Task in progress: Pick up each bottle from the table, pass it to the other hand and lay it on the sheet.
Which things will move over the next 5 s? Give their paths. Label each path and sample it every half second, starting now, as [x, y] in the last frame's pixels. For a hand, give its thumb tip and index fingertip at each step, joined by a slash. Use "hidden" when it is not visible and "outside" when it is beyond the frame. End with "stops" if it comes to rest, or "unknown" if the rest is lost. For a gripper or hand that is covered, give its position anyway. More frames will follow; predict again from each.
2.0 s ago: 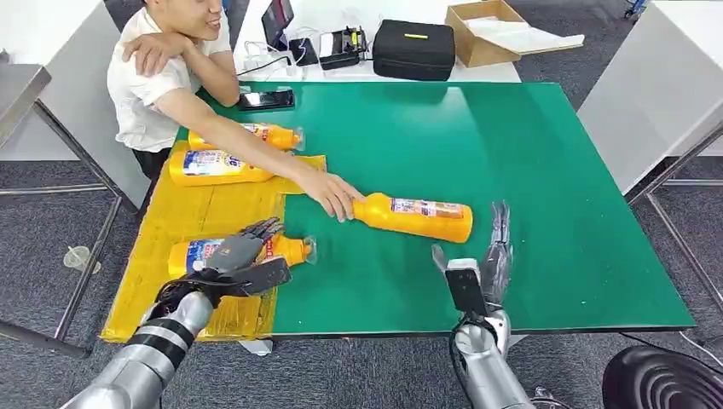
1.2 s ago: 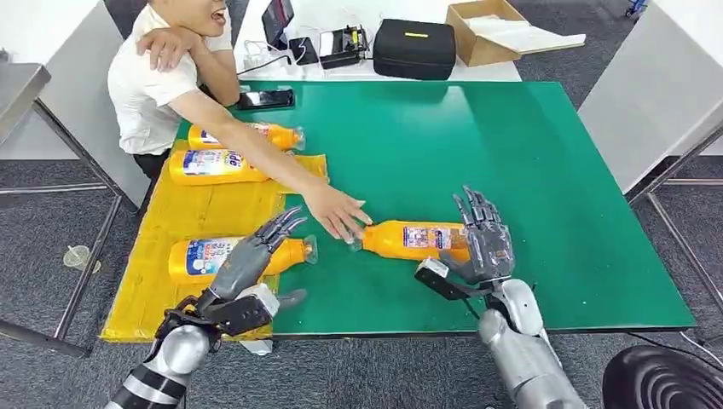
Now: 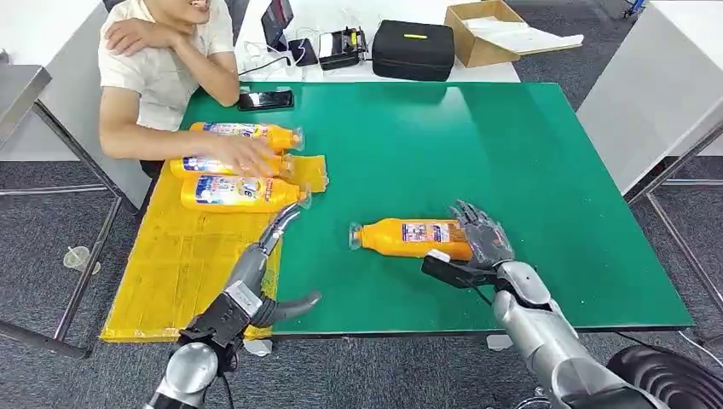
orange detergent bottle: [416, 238] [411, 233] [409, 233] [376, 225] [347, 219] [324, 224] [285, 237] [286, 235] [263, 235] [245, 243] [254, 258]
left robot hand: [320, 295]/[300, 210] [325, 291]/[305, 208] [329, 291]/[305, 208] [320, 273]/[286, 205] [314, 258]/[271, 203] [321, 258]/[276, 201] [321, 256]/[284, 187] [319, 254]/[280, 194] [299, 253]/[245, 209] [272, 267]/[245, 218] [271, 282]/[273, 231]
right robot hand: [437, 253]/[451, 208] [438, 252]/[442, 216] [443, 252]/[438, 218] [403, 259]/[409, 214] [367, 266]/[383, 212] [346, 273]/[362, 218] [309, 292]/[320, 226] [306, 303]/[308, 212] [343, 301]/[356, 223] [404, 291]/[425, 237] [430, 279]/[451, 230]
human hand on the left: [275, 155]/[275, 172] [235, 78]/[238, 87] [259, 77]/[265, 87] [259, 84]/[267, 93] [261, 91]/[269, 97] [264, 92]/[272, 99] stops
human hand on the right: [120, 21]/[106, 35] [112, 21]/[96, 33] [116, 15]/[99, 23] [113, 18]/[96, 26] [109, 22]/[92, 29] [104, 28]/[85, 36] [94, 39]/[71, 52] [94, 43]/[71, 56] [113, 25]/[100, 35] [137, 10]/[129, 8] [152, 13]/[150, 1]

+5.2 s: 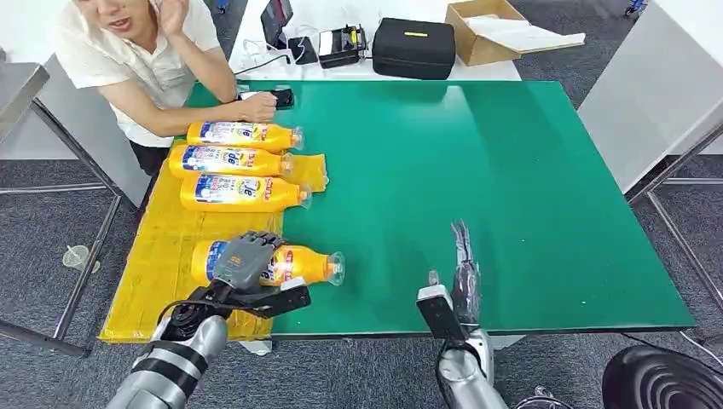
orange detergent bottle: [262, 264] [263, 264] [263, 264] [263, 264] [263, 264] [263, 264] [264, 266] [266, 272] [268, 277] stops
left robot hand: [277, 286]/[282, 238] [278, 285]/[284, 242] [278, 282]/[285, 242] [278, 282]/[285, 242] [278, 282]/[285, 242] [278, 282]/[285, 242] [278, 282]/[285, 240] [278, 281]/[287, 236] [278, 280]/[289, 232] [294, 272]/[291, 207] [294, 260]/[269, 189]
right robot hand: [433, 272]/[454, 224] [435, 270]/[454, 224] [439, 268]/[459, 225] [439, 268]/[459, 225] [439, 268]/[458, 226] [439, 268]/[458, 226] [438, 267]/[457, 225] [434, 265]/[454, 223] [431, 263]/[450, 221] [429, 265]/[460, 223] [433, 263]/[489, 217]
human hand on the right: [157, 16]/[159, 1] [120, 54]/[111, 68] [148, 71]/[142, 87] [220, 34]/[220, 64] [182, 74]/[178, 89] [187, 80]/[183, 96] [190, 82]/[186, 99] [190, 80]/[186, 98] [191, 79]/[186, 97] [191, 64]/[193, 84] [214, 37]/[224, 50]

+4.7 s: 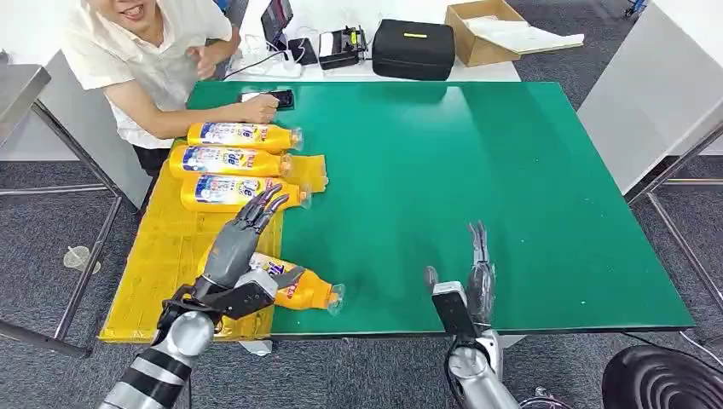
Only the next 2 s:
left robot hand: [304, 269]/[289, 195] [287, 254]/[255, 184] [289, 255]/[248, 185] [291, 256]/[240, 186] [293, 256]/[234, 186]
right robot hand: [429, 267]/[471, 224] [435, 260]/[502, 212] [421, 267]/[485, 214] [407, 274]/[469, 215] [396, 279]/[456, 216]
human hand on the right: [191, 50]/[200, 71] [229, 28]/[241, 36] [240, 30]/[254, 31] [250, 31]/[267, 26] [259, 33]/[278, 23]

